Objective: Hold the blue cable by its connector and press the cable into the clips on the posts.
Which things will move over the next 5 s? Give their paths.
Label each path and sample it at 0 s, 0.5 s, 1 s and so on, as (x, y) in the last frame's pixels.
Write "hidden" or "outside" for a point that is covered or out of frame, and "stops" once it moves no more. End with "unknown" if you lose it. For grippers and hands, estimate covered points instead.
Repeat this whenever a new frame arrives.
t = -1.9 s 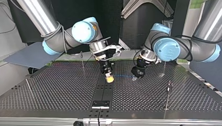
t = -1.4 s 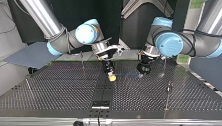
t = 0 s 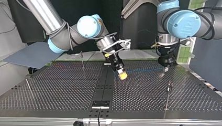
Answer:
blue cable: (146, 70) (151, 70) (154, 72) (155, 74) (156, 77) (156, 79) (155, 80) (156, 79) (156, 78) (155, 78) (153, 79)
robot's left gripper: (166, 70) (175, 74) (182, 78) (191, 83) (192, 87) (188, 90) (188, 91) (189, 90) (187, 88) (185, 85) (182, 89)
robot's right gripper: (123, 74) (127, 73) (129, 72) (130, 74) (130, 74) (128, 76) (126, 77) (129, 75) (129, 74) (127, 75) (123, 77)

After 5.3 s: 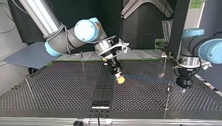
blue cable: (153, 79) (152, 82) (152, 86) (151, 87) (151, 88) stops
robot's left gripper: (184, 92) (186, 97) (188, 98) (184, 101) (185, 102) (186, 102) (187, 99) (184, 93) (179, 84) (176, 77) (174, 79)
robot's right gripper: (121, 78) (117, 81) (111, 84) (107, 87) (106, 91) stops

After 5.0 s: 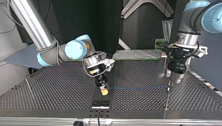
robot's left gripper: (174, 79) (172, 76) (170, 75) (170, 76) (170, 77) (170, 77) (170, 76) (173, 76) (172, 76) (165, 76) (162, 80)

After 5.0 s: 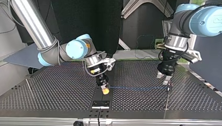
blue cable: (150, 88) (150, 89) (150, 89) (150, 89) (150, 89) (150, 89) (150, 88) (149, 85) (148, 80) (147, 76) (146, 72)
robot's left gripper: (162, 80) (158, 84) (154, 87) (154, 93) (156, 94) (156, 93) (155, 92) (151, 89) (144, 82) (140, 76) (138, 72)
robot's right gripper: (107, 89) (107, 89) (107, 89) (107, 89) (107, 89) (106, 89) (106, 89) (106, 81) (106, 74) (106, 71) (105, 67)

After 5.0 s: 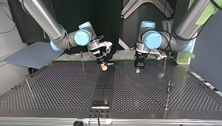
blue cable: (146, 72) (146, 65) (144, 63) (143, 62) (141, 63) (140, 62) (140, 62) (139, 59) (137, 59) (134, 61) (133, 58)
robot's left gripper: (138, 72) (133, 64) (129, 59) (124, 56) (119, 54) (116, 52) (108, 47) (101, 41) (100, 43) (97, 45) (95, 45)
robot's right gripper: (105, 67) (104, 61) (101, 56) (98, 48) (93, 45) (88, 44) (87, 40) (82, 40) (78, 36) (71, 42) (64, 45)

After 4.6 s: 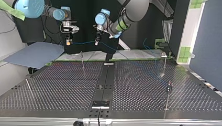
blue cable: (134, 61) (132, 58) (132, 56) (132, 56) (132, 56) (132, 56) (133, 56) (133, 56) (133, 60) (133, 62) (132, 64)
robot's left gripper: (96, 44) (95, 46) (93, 49) (90, 47) (90, 48) (88, 53) (88, 55) (89, 55) (91, 58) (91, 60) (92, 62)
robot's right gripper: (70, 43) (63, 45) (62, 47) (62, 48) (63, 47) (64, 48) (63, 49) (63, 49) (63, 50) (62, 51) (60, 54)

